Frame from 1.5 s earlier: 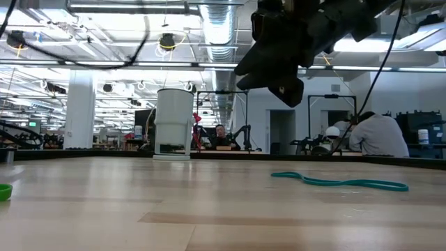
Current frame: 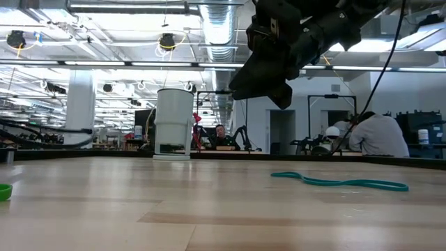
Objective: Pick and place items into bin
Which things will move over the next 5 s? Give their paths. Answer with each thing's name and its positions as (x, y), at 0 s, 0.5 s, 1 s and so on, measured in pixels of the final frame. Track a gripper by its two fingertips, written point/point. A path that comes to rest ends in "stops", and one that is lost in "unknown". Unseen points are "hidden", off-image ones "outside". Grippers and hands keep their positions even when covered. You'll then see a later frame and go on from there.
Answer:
green rubber band: (5, 192) (5, 192) (5, 192) (5, 192) hidden (8, 192) hidden hidden hidden hidden (2, 205)
robot's right gripper: (229, 88)/(232, 97) (230, 89)/(233, 97) (232, 92)/(233, 99) (184, 105)/(184, 112) outside/(9, 133) outside outside outside outside outside outside

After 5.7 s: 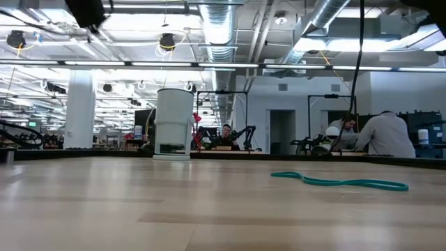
robot's left gripper: outside outside outside outside (19, 213)/outside outside outside outside outside outside outside

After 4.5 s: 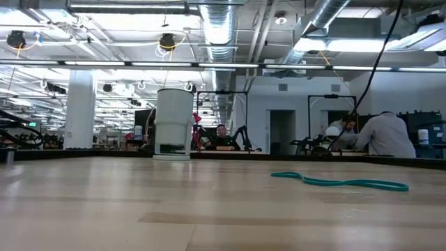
teal rubber band: (340, 181) (340, 181) (340, 181) (340, 181) (340, 181) (249, 122) (178, 82) (169, 103) (166, 103) (162, 102) (157, 100)
robot's left gripper: outside outside outside (86, 39)/(86, 34) (97, 14)/(96, 7) outside (143, 13)/(144, 10) (152, 23)/(150, 20) (164, 36)/(159, 36) (165, 47)/(161, 48) (158, 49)/(158, 49)
robot's right gripper: outside outside outside (338, 136)/(333, 138) (328, 201)/(324, 199) (230, 88)/(230, 88) (163, 13)/(163, 13) (161, 38)/(161, 38) (161, 37)/(161, 37) (159, 33)/(159, 33) (159, 29)/(161, 34)

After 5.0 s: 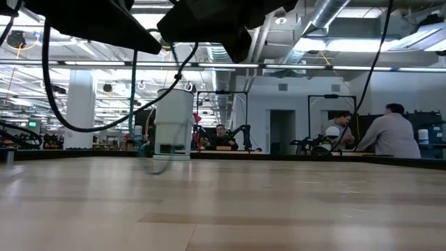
robot's left gripper: (158, 49)/(158, 49) outside outside outside outside outside outside (109, 23)/(109, 23) (106, 35)/(106, 35) (107, 48)/(107, 48) (107, 49)/(107, 49)
robot's right gripper: (159, 29)/(161, 34) (200, 40)/(200, 58) (213, 49)/(213, 65) (212, 50)/(212, 66) outside outside (343, 13)/(337, 18) (344, 30)/(338, 34) (356, 31)/(349, 35) (371, 37)/(362, 41) (356, 49)/(351, 52)

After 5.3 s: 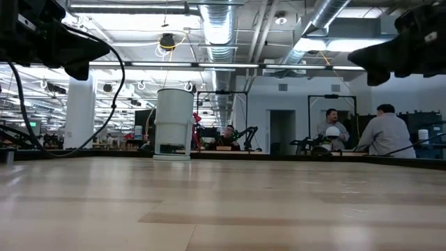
robot's right gripper: (353, 53)/(349, 56) (347, 62)/(344, 65) stops

